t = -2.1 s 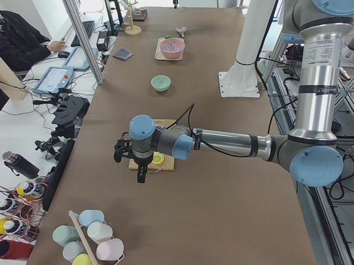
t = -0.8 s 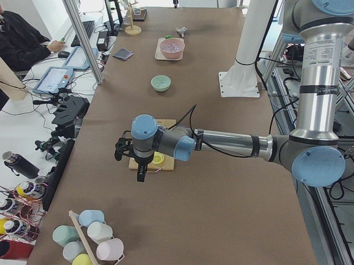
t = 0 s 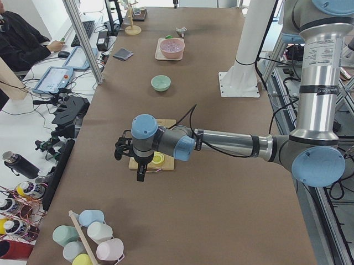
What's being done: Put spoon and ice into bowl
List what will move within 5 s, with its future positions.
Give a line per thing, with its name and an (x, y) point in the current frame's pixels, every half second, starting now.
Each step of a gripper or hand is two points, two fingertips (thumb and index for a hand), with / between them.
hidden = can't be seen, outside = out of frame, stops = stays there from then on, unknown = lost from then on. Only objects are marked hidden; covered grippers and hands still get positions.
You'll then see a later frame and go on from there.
person's hand: (61, 41)/(65, 44) (61, 41)/(65, 43) (62, 41)/(65, 43) (62, 41)/(66, 44) (62, 41)/(66, 44) (62, 41)/(66, 45) (62, 42)/(67, 46) (63, 43)/(68, 48) (65, 45)/(70, 50) stops
robot's left gripper: (142, 178)/(145, 160) (142, 178)/(145, 160) (141, 178)/(145, 159) (141, 177)/(145, 158) (134, 158)/(141, 141) (132, 134)/(140, 120) (140, 115)/(147, 103) (149, 117)/(155, 107) (150, 126)/(156, 115) (151, 127)/(154, 121) (153, 128)/(155, 123)
robot's right gripper: (176, 7)/(178, 2) (176, 7)/(178, 2) (176, 7)/(178, 2) (176, 7)/(177, 2) (173, 6)/(174, 1) (167, 7)/(167, 3) (166, 10)/(166, 6) (163, 13)/(164, 9) (162, 17)/(163, 13) (161, 21)/(162, 17) (161, 21)/(162, 17)

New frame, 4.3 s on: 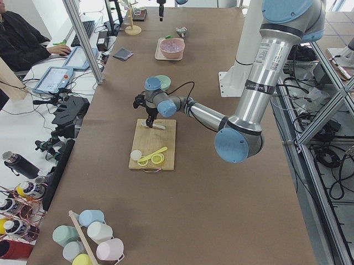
white spoon: (152, 125) (152, 125) (152, 125) (152, 121) (151, 114) (150, 103) (149, 89) (149, 87) stops
person's hand: (65, 46)/(71, 51) (65, 46)/(71, 51) (65, 46)/(71, 51) (65, 46)/(71, 51) (65, 46)/(71, 51) (65, 46)/(71, 51) (65, 46)/(71, 51) (65, 46)/(71, 51) (65, 46)/(71, 50) (63, 44)/(68, 48) (61, 42)/(66, 46)
robot's left gripper: (151, 127)/(155, 119) (152, 128)/(155, 122) (154, 129)/(157, 123) (156, 128)/(157, 126) (156, 122)/(157, 120) (152, 103)/(153, 102) (152, 91)/(153, 89) (152, 89)/(153, 87) stops
robot's right gripper: (161, 20)/(162, 16) (161, 21)/(162, 17) (161, 21)/(162, 17) (161, 21)/(162, 17) (161, 21)/(162, 17) (163, 26)/(163, 21) (168, 34)/(167, 29) (169, 42)/(166, 38) (167, 46)/(163, 41) (171, 45)/(164, 41) (174, 43)/(166, 40)

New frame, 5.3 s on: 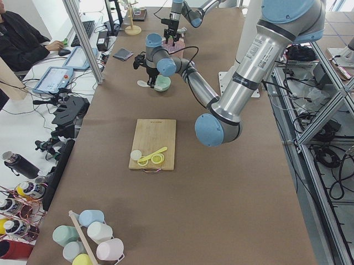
green-handled reacher tool: (66, 39) (66, 36) (65, 33) stops
robot's right gripper: (173, 45)/(166, 43) (175, 47)/(168, 45) (175, 47)/(170, 46) (176, 49)/(171, 48) (177, 51)/(171, 50) stops

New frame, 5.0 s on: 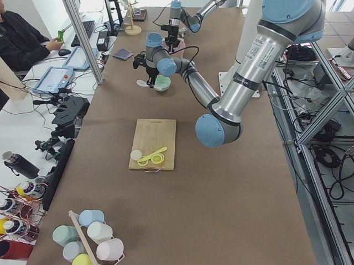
white spoon: (148, 85) (148, 85) (150, 81) (152, 76) (155, 74) (159, 75) (162, 79) (164, 84) stops
robot's left gripper: (152, 88)/(153, 86) (152, 88)/(153, 86) (152, 87)/(153, 85) (154, 79)/(155, 77) (159, 77)/(159, 75) (164, 78)/(164, 76) (166, 77)/(167, 75) (163, 76)/(165, 70) (152, 80)/(156, 70) (146, 83)/(150, 72) (146, 85)/(150, 74)
robot's right gripper: (172, 52)/(169, 51) (172, 52)/(170, 51) (170, 48)/(167, 47) (166, 40)/(164, 40) (162, 35)/(161, 35) (160, 37)/(159, 37) (160, 40)/(159, 39) (161, 42)/(160, 42) (164, 56)/(163, 55) (165, 72)/(164, 70) (164, 74)/(163, 72)

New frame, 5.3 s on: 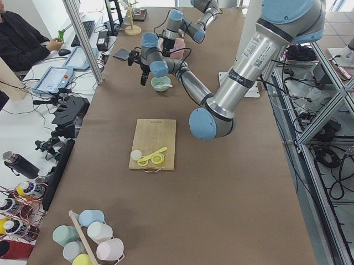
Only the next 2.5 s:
person's hand: (58, 38)/(63, 42) (58, 38)/(63, 42) (56, 38)/(62, 42) (55, 37)/(61, 42) (53, 37)/(59, 42) (50, 39)/(56, 42)
robot's left gripper: (144, 85)/(148, 74) (136, 94)/(141, 83) (122, 122)/(131, 109) (119, 148)/(128, 133) (128, 165)/(135, 149) (136, 174)/(141, 157)
robot's right gripper: (163, 68)/(161, 63) (162, 40)/(161, 36) (166, 20)/(164, 15) (171, 11)/(169, 5) (173, 8)/(173, 3) (177, 5)/(178, 1)

